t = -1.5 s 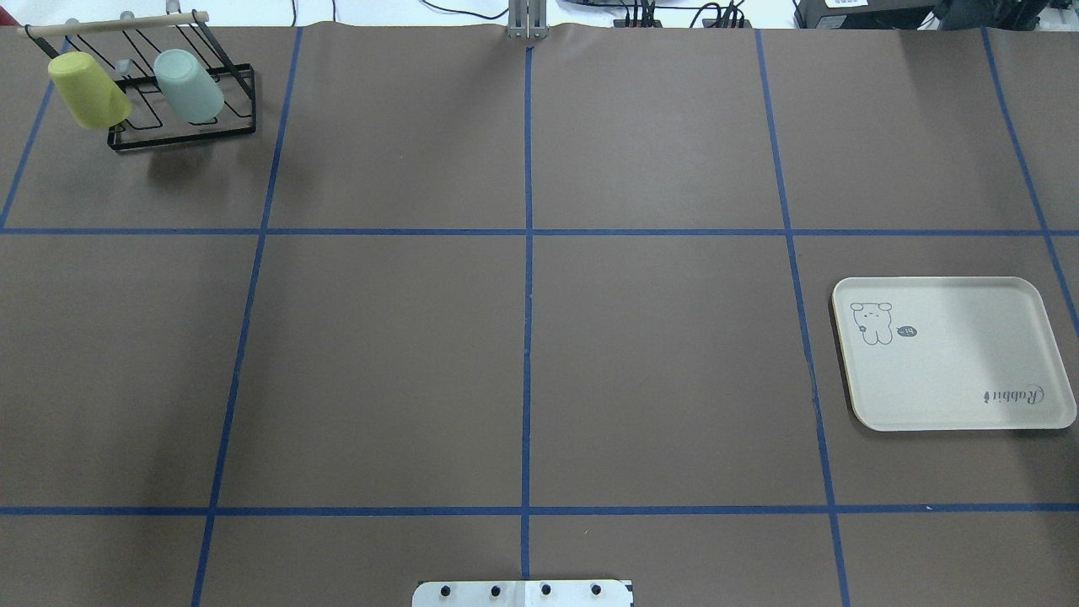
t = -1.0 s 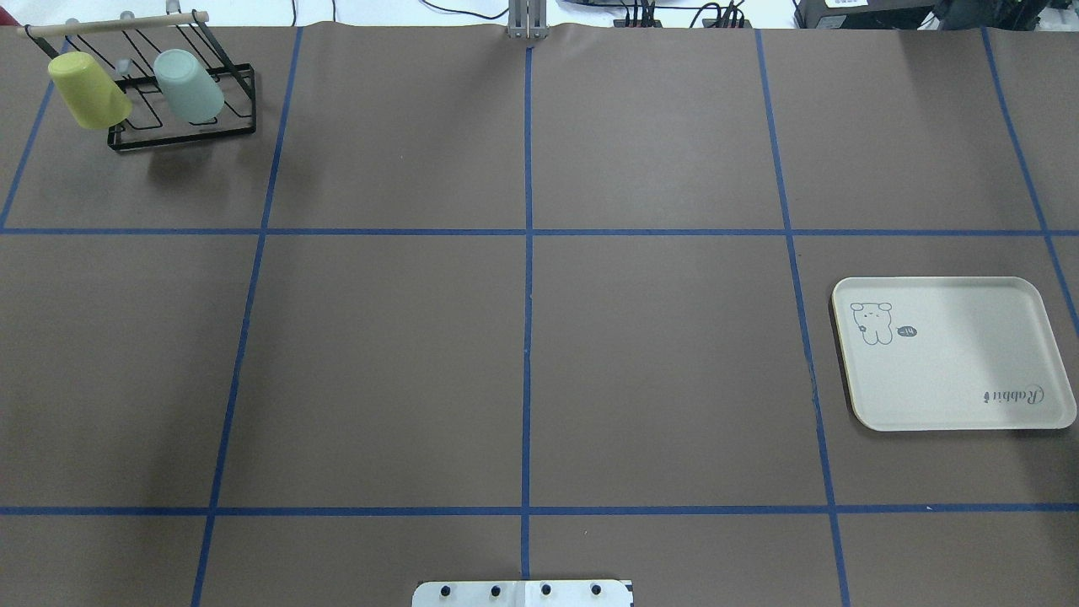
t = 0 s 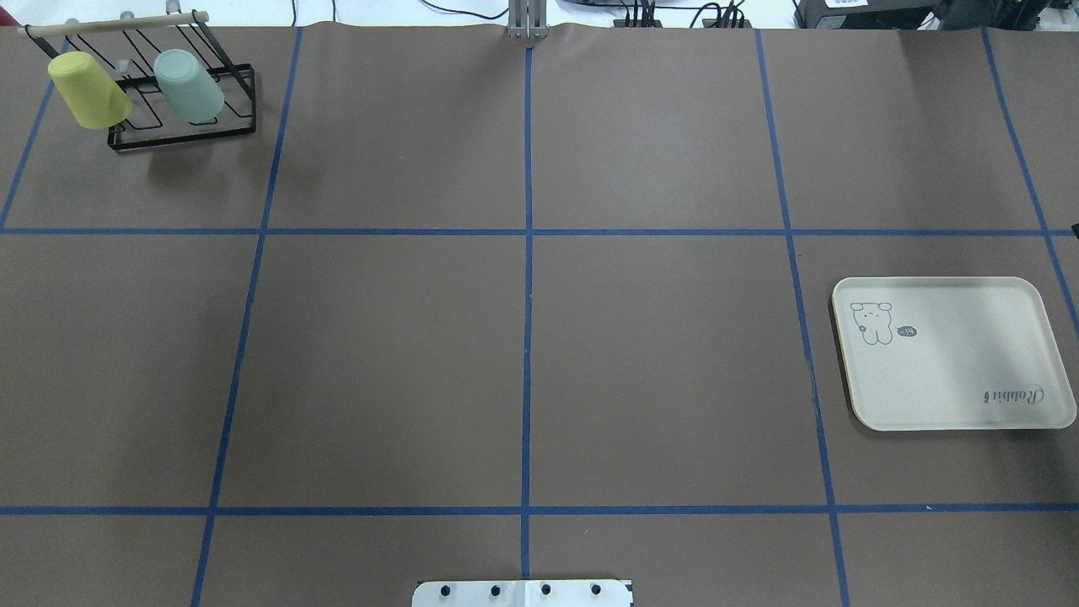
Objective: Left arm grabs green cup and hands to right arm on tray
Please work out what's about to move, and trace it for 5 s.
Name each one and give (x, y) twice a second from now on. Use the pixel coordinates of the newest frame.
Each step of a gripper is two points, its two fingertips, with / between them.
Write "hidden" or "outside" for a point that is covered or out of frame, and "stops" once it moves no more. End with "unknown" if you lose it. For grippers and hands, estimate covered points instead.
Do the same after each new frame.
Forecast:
pale green cup: (187, 84) (187, 84) (187, 84) (187, 84) (189, 85) (191, 86) (193, 86) (197, 87) (192, 84) (176, 59) (152, 52)
robot's left gripper: outside outside/(18, 33) (56, 17)/(130, 21) (116, 22)/(187, 27) (147, 49)/(215, 56) (158, 62)/(224, 70) (157, 64)/(223, 71) (161, 63)/(216, 69) (161, 61)/(207, 66) (143, 34)/(191, 38) (109, 18)/(159, 20)
robot's right gripper: (1077, 232)/outside (1024, 214)/outside (1016, 211)/(1076, 191) stops

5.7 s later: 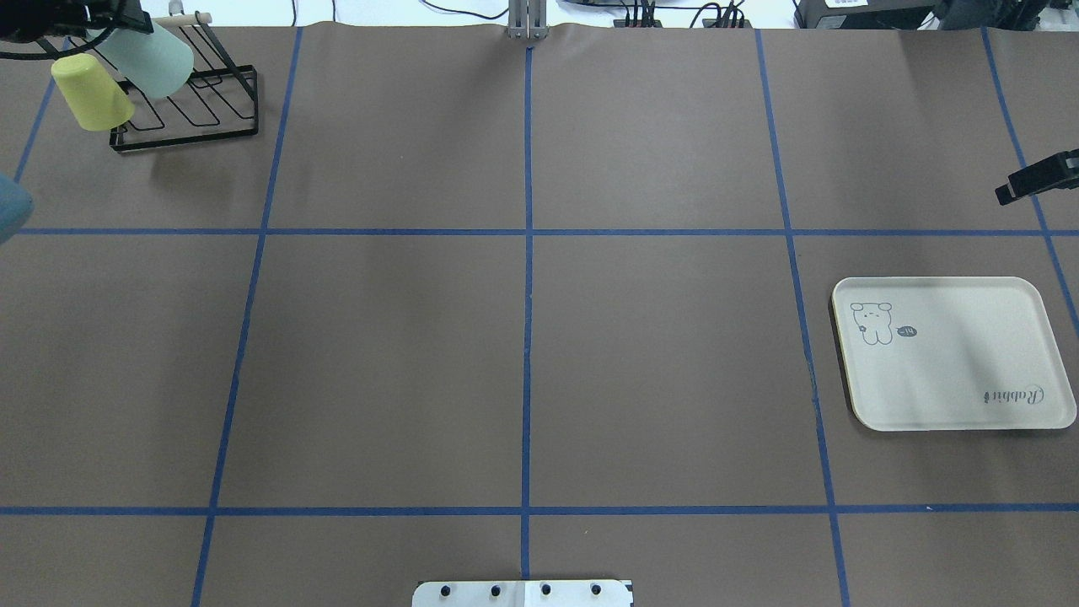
pale green cup: (143, 56) (171, 46) (248, 85) (345, 157) (425, 213) (437, 198) (440, 180) (450, 195) (461, 211) (469, 222) (473, 224)
robot's left gripper: (102, 30)/(151, 24) (130, 31)/(173, 11) (216, 81)/(248, 50) (327, 163)/(351, 125) (397, 221)/(415, 175) (409, 206)/(417, 147) (415, 199)/(420, 137) (422, 212)/(428, 152) (432, 228)/(440, 169) (442, 235)/(451, 177) (444, 237)/(453, 179)
robot's right gripper: (1000, 195)/(1063, 180) (945, 150)/(1005, 151) (844, 129)/(892, 152) (760, 146)/(792, 183) (704, 169)/(718, 216) (673, 173)/(667, 233) (631, 173)/(617, 240) (570, 159)/(564, 231) (546, 145)/(546, 220) (522, 138)/(528, 215) (510, 148)/(519, 223)

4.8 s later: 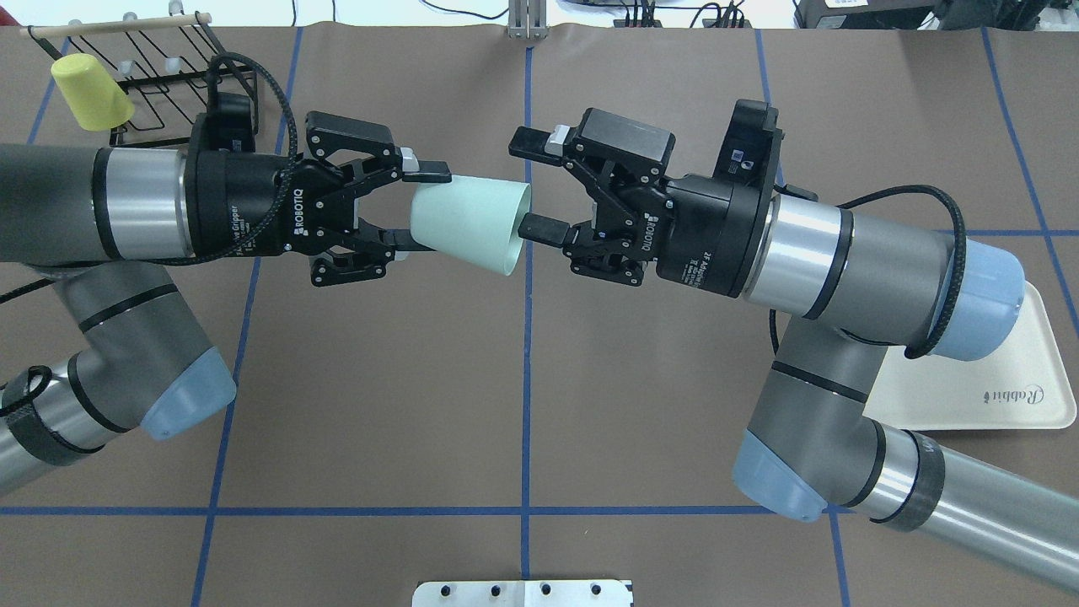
pale green cup: (472, 223) (474, 226) (475, 227) (475, 228) (477, 227) (488, 225) (526, 222) (614, 196) (703, 174) (803, 197) (923, 243)
robot's left gripper: (444, 236)/(452, 178) (445, 240)/(454, 181) (448, 241)/(457, 182) (448, 241)/(457, 182) (451, 239)/(460, 180) (446, 230)/(458, 145) (428, 221)/(439, 137) (408, 224)/(420, 145) (380, 240)/(408, 188) (305, 246)/(339, 216) (190, 245)/(232, 237)
robot's right gripper: (514, 145)/(522, 220) (502, 149)/(512, 222) (490, 165)/(498, 212) (488, 170)/(495, 209) (487, 181)/(492, 201) (496, 194)/(497, 198) (528, 191)/(528, 195) (600, 172)/(601, 175) (694, 142)/(695, 145) (787, 176)/(789, 178) (894, 230)/(897, 231)

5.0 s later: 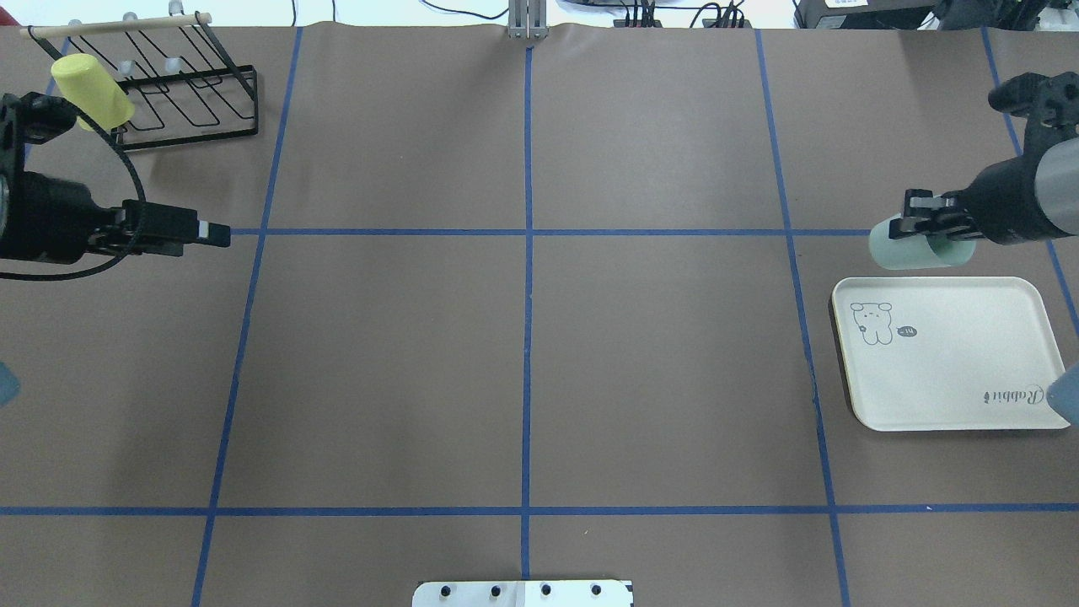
pale green cup: (920, 243) (1003, 270) (1034, 299) (1006, 313) (943, 323) (927, 329) stops
robot's left gripper: (193, 245)/(235, 237) (44, 239)/(99, 256) outside outside outside outside outside outside outside outside outside
robot's right gripper: (891, 229)/(894, 230) (976, 276)/(979, 275) (1008, 308)/(1011, 307) (975, 317)/(978, 316) (912, 328)/(915, 328) (899, 332)/(911, 330) (920, 310)/(985, 299) (1027, 266)/outside outside outside outside

